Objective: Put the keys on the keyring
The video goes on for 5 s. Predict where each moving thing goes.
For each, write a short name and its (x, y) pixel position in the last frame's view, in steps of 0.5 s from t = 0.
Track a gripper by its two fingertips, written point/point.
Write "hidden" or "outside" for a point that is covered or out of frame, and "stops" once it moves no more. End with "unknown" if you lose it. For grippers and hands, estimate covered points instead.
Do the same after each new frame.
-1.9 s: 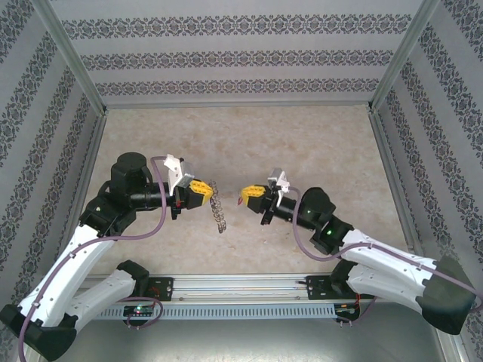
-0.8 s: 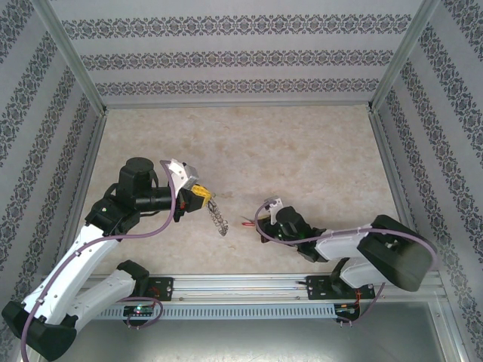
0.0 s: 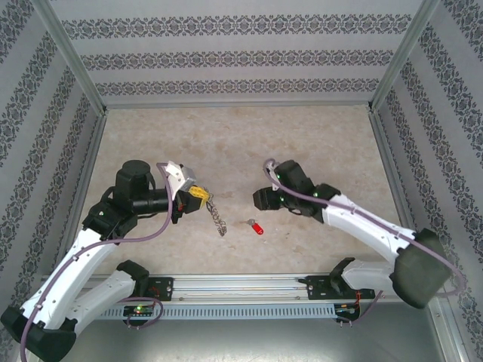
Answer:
metal keyring holder with small rings: (215, 213) (212, 216) (209, 217) (206, 214) (206, 214) (206, 215) (205, 215) (205, 214) (206, 215) (207, 216) (209, 218)
key with red tag: (254, 225) (254, 225) (254, 226) (254, 226) (254, 226) (255, 227) (255, 229) (255, 232) (256, 233) (248, 219) (242, 206)
robot's left gripper: (208, 196)/(208, 197) (204, 200)/(204, 200) stops
robot's right gripper: (256, 199)/(268, 196) (258, 211)/(265, 199) (255, 217)/(257, 206) (255, 222)/(257, 211) (257, 224)/(257, 215) (256, 224)/(257, 216) (256, 227)/(256, 220) (257, 230)/(257, 229) (259, 230)/(259, 229) (250, 211)/(250, 211) (246, 203)/(246, 202)

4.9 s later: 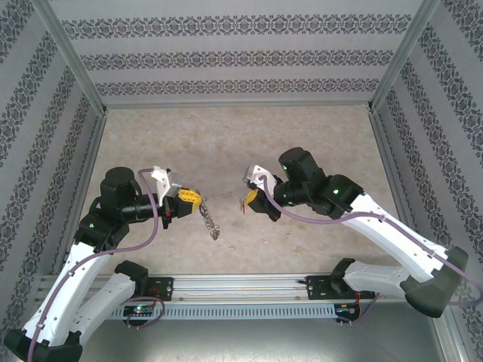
metal keyring holder with small rings: (208, 218) (211, 216) (213, 215) (213, 216) (214, 216) (212, 214) (213, 215) (212, 215) (213, 215) (215, 223) (215, 226)
key with red tag: (242, 206) (238, 205) (229, 203) (217, 200) (217, 203) (217, 201) (217, 201) (216, 201) (215, 203) (229, 210) (233, 210)
robot's left gripper: (201, 200)/(201, 200) (205, 198)/(205, 198) (207, 199)/(207, 199) (208, 200)/(208, 200) (208, 199)/(208, 199) (208, 199)/(208, 199) (208, 199)/(208, 199) (208, 199)/(208, 199) (208, 199)/(208, 199) (211, 209)/(211, 209) (212, 216)/(212, 216)
robot's right gripper: (246, 203)/(246, 202) (242, 199)/(242, 198) (229, 200)/(229, 199) (220, 198)/(220, 197) (218, 199)/(218, 198) (219, 198)/(219, 197) (219, 197)/(219, 197) (219, 198)/(219, 197) (217, 200)/(217, 200) (232, 208)/(232, 207) (237, 207)/(237, 206)

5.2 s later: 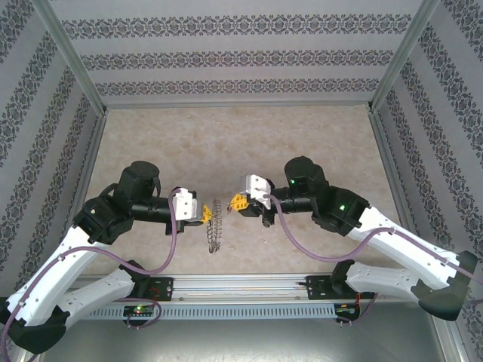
key with red tag: (229, 208) (224, 214) (221, 218) stops
robot's right gripper: (231, 206)/(232, 205) (225, 214)/(225, 213) (223, 215)/(223, 214) stops

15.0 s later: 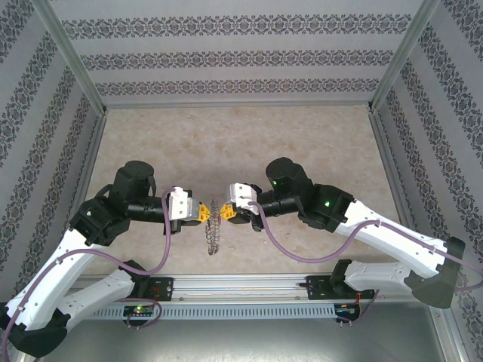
metal keyring holder with small rings: (213, 227) (213, 227) (213, 228) (212, 229) (213, 228) (215, 225) (220, 219) (221, 217) (221, 215) stops
key with red tag: (220, 219) (219, 219) (217, 221) (218, 223) (219, 223) (221, 220) (224, 213) (225, 209) hidden hidden hidden
robot's left gripper: (210, 215)/(210, 216) (210, 215)/(210, 216) (210, 215)/(210, 216) (210, 216)/(210, 216) (210, 215)/(210, 216) (210, 213)/(210, 213) (216, 204)/(216, 205) (216, 202)/(216, 203) (216, 203)/(216, 204) (217, 194)/(217, 199) (218, 194)/(218, 194)
robot's right gripper: (221, 216)/(221, 215) (221, 216)/(221, 215) (220, 217)/(220, 216) (219, 220)/(219, 219) (218, 220)/(218, 219) (223, 219)/(223, 211) (228, 211)/(229, 199) (222, 215)/(223, 202) (220, 207)/(221, 201) (221, 195)/(221, 194) (223, 195)/(223, 194)

